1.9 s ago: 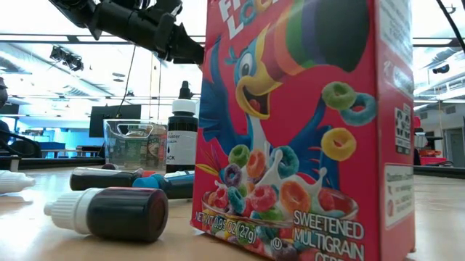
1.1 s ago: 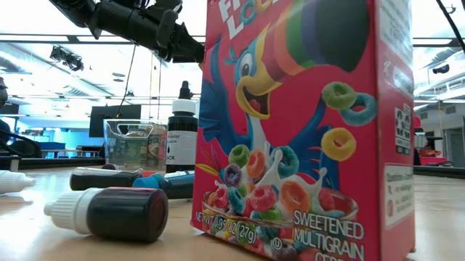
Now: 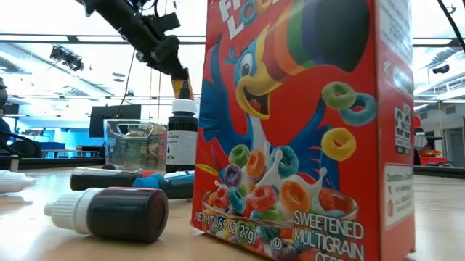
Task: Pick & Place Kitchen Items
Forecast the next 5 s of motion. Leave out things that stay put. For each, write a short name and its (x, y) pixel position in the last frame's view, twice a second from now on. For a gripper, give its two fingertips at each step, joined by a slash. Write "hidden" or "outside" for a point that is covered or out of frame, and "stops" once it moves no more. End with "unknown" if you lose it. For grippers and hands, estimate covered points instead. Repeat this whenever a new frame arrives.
small orange box: (185, 93) (167, 122) (162, 141) (159, 147) (157, 150) (153, 150) stops
robot's left gripper: (180, 77)/(187, 78) (166, 107)/(174, 106) (164, 125)/(173, 123) (164, 132)/(173, 132) (155, 128)/(164, 133) (156, 118)/(165, 126) (178, 78)/(183, 75) (196, 70)/(192, 57) (198, 58)/(196, 42) (188, 28)/(183, 8) (151, 27)/(139, 6)
robot's right gripper: (214, 81)/(225, 74) (213, 82)/(223, 75) (211, 81)/(221, 75) (210, 79)/(221, 74) (208, 78)/(217, 74) (208, 78)/(216, 73) (203, 68)/(208, 70) (202, 40)/(207, 46) (220, 38)/(223, 48) (219, 23)/(218, 40) outside/(198, 26)

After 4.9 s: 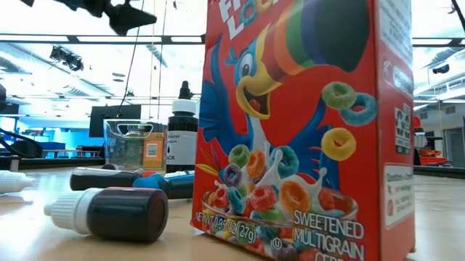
black bottle with white label: (182, 133) (182, 133) (182, 133) (182, 133) (181, 126) (171, 101) hidden hidden hidden hidden hidden
robot's left gripper: (157, 19)/outside (146, 18)/outside (145, 33)/(133, 14) (145, 35)/(136, 17) (145, 36)/(137, 19) (145, 37)/(137, 21) (145, 37)/(137, 21) (144, 39)/(136, 23) (145, 38)/(136, 23) (148, 29)/(139, 14) (148, 30)/(141, 17)
robot's right gripper: (210, 3)/(203, 31) (171, 19)/(172, 51) (176, 79)/(179, 101) (177, 92)/(177, 105) (175, 107)/(174, 115) (167, 63)/(169, 66) (212, 87)/(218, 89) (217, 123)/(223, 123) (212, 116)/(218, 117) (213, 122)/(219, 124) (210, 122)/(218, 124)

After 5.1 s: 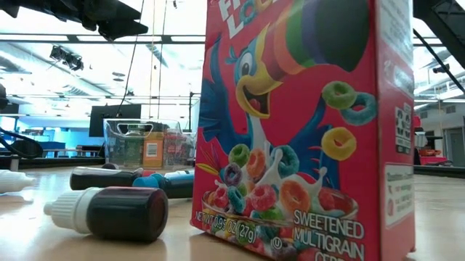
robot's right gripper: (210, 122)/(218, 124) (208, 107)/(218, 111) (210, 54)/(218, 58) (243, 35)/(248, 44) (327, 76)/(334, 85) (364, 98)/(369, 104) (387, 117)/(394, 120) (383, 118)/(386, 119) (351, 107)/(354, 109) (280, 73)/(284, 74) (245, 101)/(248, 101)

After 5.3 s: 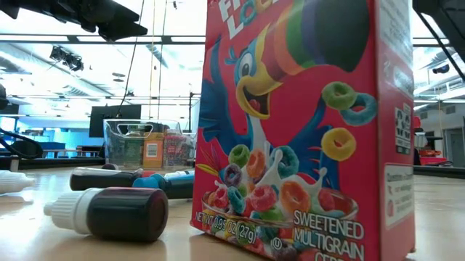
robot's left gripper: (147, 31)/(139, 18) (146, 34)/(138, 21) (146, 36)/(138, 23) (146, 36)/(138, 23) (144, 43)/(136, 28) (143, 43)/(128, 21) (158, 80)/(147, 63) (166, 75)/(155, 57) stops
robot's right gripper: (244, 119)/(247, 120) (241, 130)/(245, 130) (229, 120)/(235, 119) (206, 89)/(215, 92) (181, 71)/(186, 79) (159, 20)/(162, 38) (201, 11)/(197, 31) (252, 75)/(250, 82) (264, 75)/(262, 86) (288, 100)/(281, 111) (297, 118)/(289, 127)

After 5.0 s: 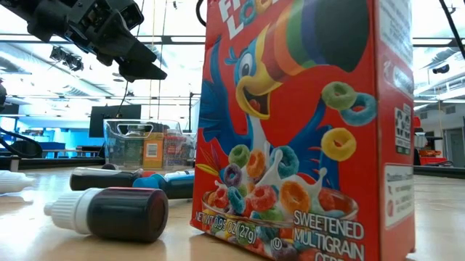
small dark red bottle: (110, 169) (110, 169) (110, 169) (110, 169) (110, 169) (110, 169) (110, 169) (110, 169) (110, 169) (111, 166) (133, 156)
robot's left gripper: (166, 75)/(156, 58) (166, 75)/(156, 58) (167, 75)/(156, 59) (168, 72)/(157, 56) (169, 70)/(159, 53) (170, 69)/(159, 53) (167, 74)/(157, 58) (138, 117)/(113, 111) (122, 169)/(82, 176) (115, 174)/(91, 177) (159, 151)/(155, 153)
robot's right gripper: (297, 118)/(289, 127) (284, 118)/(281, 122) (227, 65)/(227, 69) (224, 84)/(225, 84) (238, 121)/(240, 122) (238, 127)/(240, 126) (220, 81)/(225, 86) (202, 52)/(204, 61) (206, 65)/(207, 74) (205, 63)/(205, 70) (200, 55)/(201, 62)

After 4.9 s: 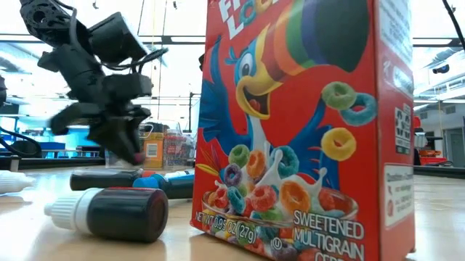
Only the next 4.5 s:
dark bottle with orange cap: (112, 179) (112, 179) (112, 179) (112, 179) (112, 179) (112, 179) (112, 179) (112, 179) (137, 171) (179, 157)
robot's left gripper: (140, 163)/(135, 165) (206, 96)/(206, 98) (236, 133)/(238, 136) (235, 139)/(239, 144) (227, 89)/(231, 91) (183, 51)/(176, 35) (141, 55)/(115, 29) (131, 163)/(93, 160) (135, 182)/(117, 184) (180, 159)/(180, 161)
robot's right gripper: (201, 56)/(201, 63) (199, 52)/(199, 58) (198, 54)/(201, 56) (251, 79)/(256, 81) (248, 75)/(251, 78) (247, 73)/(250, 77) (245, 72)/(249, 75) (240, 80)/(244, 83) stops

